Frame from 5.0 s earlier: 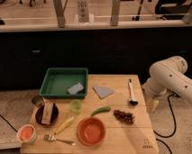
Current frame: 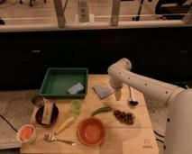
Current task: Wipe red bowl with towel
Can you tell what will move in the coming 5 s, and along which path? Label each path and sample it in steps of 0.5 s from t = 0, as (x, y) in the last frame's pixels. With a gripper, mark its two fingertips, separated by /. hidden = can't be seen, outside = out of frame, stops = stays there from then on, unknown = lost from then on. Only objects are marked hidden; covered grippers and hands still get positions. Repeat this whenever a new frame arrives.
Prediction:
robot's right gripper: (118, 101)/(111, 85) (117, 99)/(109, 84) (116, 99)/(108, 85) (115, 100)/(107, 86) (116, 100)/(106, 87) (116, 100)/(106, 87) (116, 100)/(106, 87) (116, 100)/(106, 88) stops

